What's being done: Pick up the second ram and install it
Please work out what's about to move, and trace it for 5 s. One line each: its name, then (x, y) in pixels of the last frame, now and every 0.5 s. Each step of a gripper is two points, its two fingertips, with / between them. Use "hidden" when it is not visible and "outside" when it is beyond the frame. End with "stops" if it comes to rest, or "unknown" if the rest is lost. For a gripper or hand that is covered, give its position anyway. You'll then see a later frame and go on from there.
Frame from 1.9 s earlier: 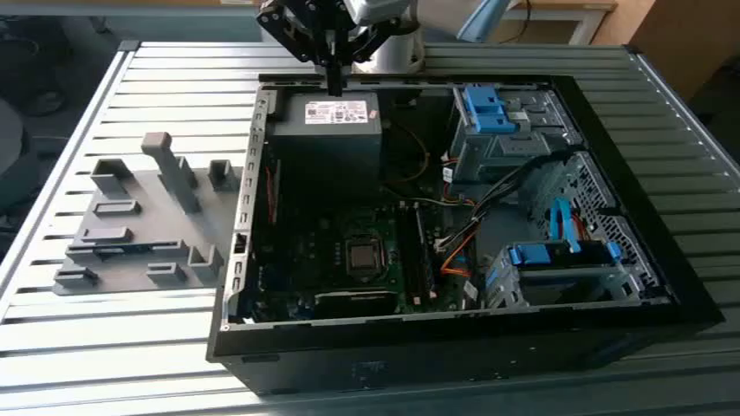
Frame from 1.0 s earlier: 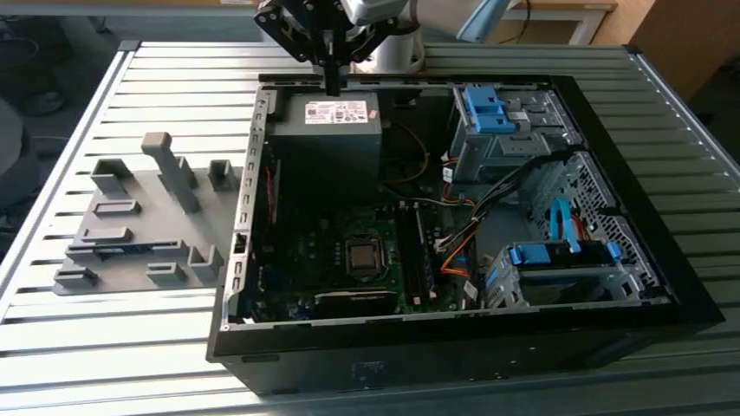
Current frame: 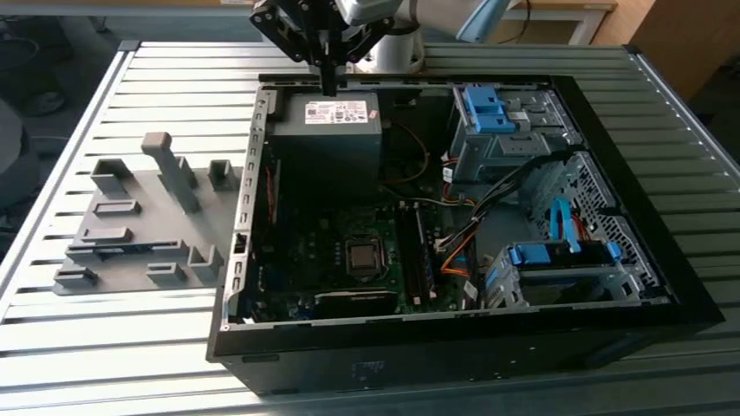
gripper: (330, 97)/(329, 97) (329, 97)/(328, 97) (317, 98)/(317, 98) (317, 98)/(316, 98) (316, 98)/(315, 98) (315, 98)/(314, 98) stops

